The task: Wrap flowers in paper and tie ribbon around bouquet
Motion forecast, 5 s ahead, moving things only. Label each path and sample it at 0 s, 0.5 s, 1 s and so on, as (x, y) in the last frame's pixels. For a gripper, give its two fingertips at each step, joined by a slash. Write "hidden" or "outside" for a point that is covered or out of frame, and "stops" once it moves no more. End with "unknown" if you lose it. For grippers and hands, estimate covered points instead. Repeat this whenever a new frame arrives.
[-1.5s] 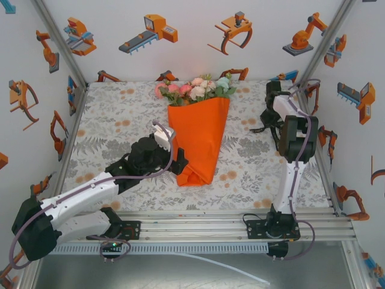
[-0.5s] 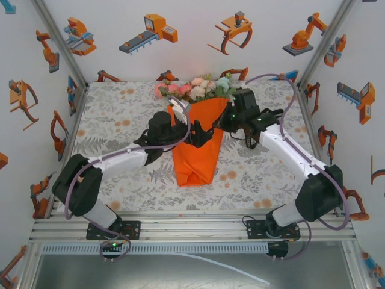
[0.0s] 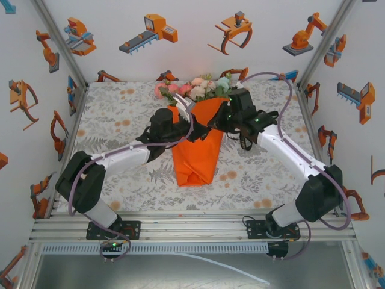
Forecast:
black ribbon: (246, 129) (234, 134) (222, 139) (210, 144) (205, 140) (200, 135) (196, 134) (199, 142) (201, 151) (202, 161) (197, 175)
robot's left gripper: (208, 120)/(208, 120) (151, 106)/(151, 106) (130, 125)/(130, 125) (132, 126)/(132, 126) (119, 125)/(119, 125) (64, 127)/(64, 127) (83, 146)/(83, 146) (94, 139)/(94, 139) (66, 154)/(66, 154) (24, 176)/(24, 176) (36, 177)/(36, 177)
robot's right gripper: (214, 114)/(217, 116) (268, 110)/(274, 116) (238, 126)/(245, 129) (234, 138)/(242, 143) (249, 134)/(249, 134) (339, 112)/(339, 112) (247, 136)/(255, 140) (221, 143)/(229, 146) (261, 131)/(261, 131) (374, 161)/(374, 161) (358, 136)/(358, 136)

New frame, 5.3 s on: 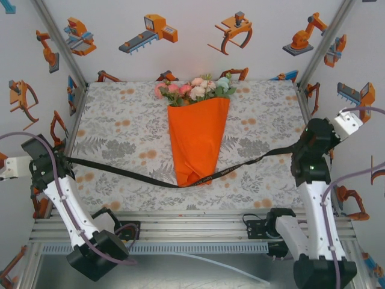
flower bouquet in orange paper: (197, 128) (197, 128) (197, 128) (197, 128) (197, 128) (197, 126) (198, 124) (198, 125) (197, 130) (195, 135) (195, 138)
black ribbon: (194, 184) (199, 186) (206, 185) stops
robot's left gripper: (42, 164)/(42, 164) (68, 155)/(68, 155) (79, 148)/(79, 148) (79, 146)/(86, 132) (134, 118)/(150, 108) (164, 130)/(179, 126) (174, 138)/(179, 135) (179, 125)/(179, 125) (177, 141)/(177, 141) (170, 147)/(177, 143) (135, 140)/(149, 132)
robot's right gripper: (345, 127)/(345, 127) (346, 139)/(346, 139) (326, 110)/(334, 120) (289, 114)/(299, 129) (231, 128)/(243, 139) (221, 135)/(231, 144) (216, 140)/(222, 145) (219, 129)/(219, 130) (220, 148)/(220, 149) (220, 151)/(226, 156) (264, 133)/(271, 142)

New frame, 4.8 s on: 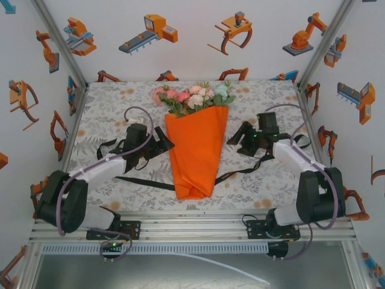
black ribbon: (205, 185) (204, 184) (204, 182) (203, 181) (203, 181) (214, 168) (221, 153) (206, 145) (187, 142) (189, 142) (192, 143)
robot's left gripper: (155, 142)/(168, 136) (99, 156)/(112, 143) (91, 176)/(104, 159) (92, 173)/(101, 159) (98, 168)/(102, 161) (106, 147)/(106, 147) (121, 132)/(121, 132) (137, 139)/(137, 139) (137, 139)/(137, 139) (192, 99)/(199, 101) (191, 105)/(200, 109)
robot's right gripper: (235, 136)/(243, 143) (269, 144)/(276, 154) (270, 149)/(270, 149) (267, 127)/(267, 127) (268, 129)/(268, 129) (277, 120)/(277, 120) (278, 109)/(278, 109) (170, 87)/(173, 88) (163, 107)/(176, 106) (222, 104)/(235, 110) (227, 106)/(238, 112)

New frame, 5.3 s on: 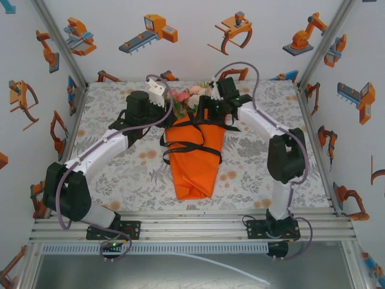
robot's left gripper: (167, 105)/(177, 108) (176, 121)/(182, 126) (187, 128)/(194, 139) (190, 128)/(197, 141) (184, 125)/(191, 135) (199, 117)/(205, 125) (206, 120)/(206, 120) (186, 111)/(186, 111) (183, 116)/(183, 116) (186, 116)/(186, 116) (188, 118)/(188, 118)
robot's right gripper: (198, 112)/(209, 114) (199, 121)/(199, 121) (205, 114)/(209, 115) (199, 120)/(204, 121) (206, 107)/(206, 107) (207, 109)/(207, 109) (206, 110)/(207, 110) (203, 127)/(211, 125) (197, 142)/(201, 139) (196, 146)/(202, 142) (198, 148)/(198, 148)

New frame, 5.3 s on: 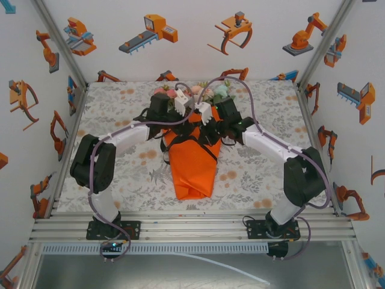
black ribbon: (188, 138) (190, 140) (191, 141) (191, 141) (192, 142) (192, 143) (193, 144) (194, 145) (194, 143) (194, 143) (192, 138)
robot's left gripper: (196, 121)/(196, 121) (198, 135)/(201, 138) (187, 128)/(192, 132) (198, 136)/(205, 144) (202, 145)/(202, 145) (203, 141)/(203, 141) (205, 140)/(205, 140) (198, 131)/(203, 136) (179, 117)/(189, 122) (201, 123)/(205, 128) (209, 113)/(209, 113)
robot's right gripper: (195, 134)/(195, 134) (198, 136)/(198, 136) (199, 134)/(199, 134) (200, 130)/(200, 130) (200, 129)/(200, 129) (205, 130)/(212, 129) (205, 150)/(213, 142) (200, 129)/(200, 129) (209, 121)/(209, 121) (213, 119)/(213, 119) (203, 126)/(210, 120)

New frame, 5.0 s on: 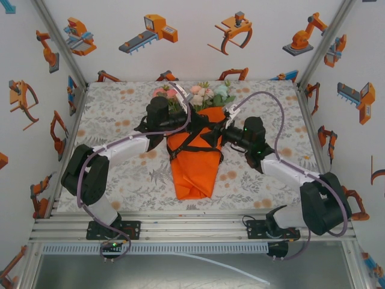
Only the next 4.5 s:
flower bouquet in orange paper: (195, 138) (195, 138) (197, 137) (199, 135) (202, 133) (202, 126) (197, 134) (195, 138) stops
black ribbon: (192, 138) (192, 138) (195, 135) (199, 131) (202, 128) (203, 121) (196, 135) (192, 144) stops
robot's left gripper: (209, 114)/(209, 114) (209, 110)/(209, 110) (165, 93)/(179, 94) (153, 115)/(166, 113) (154, 116)/(167, 115) (154, 118)/(167, 116) (172, 112)/(181, 111) (183, 129)/(193, 132) (173, 128)/(177, 128) (135, 137)/(141, 133)
robot's right gripper: (203, 126)/(210, 120) (201, 119)/(203, 117) (206, 112)/(206, 112) (201, 91)/(201, 91) (200, 81)/(200, 81) (202, 62)/(202, 62) (196, 114)/(196, 114) (199, 117)/(199, 117) (208, 111)/(208, 111) (215, 105)/(215, 105)

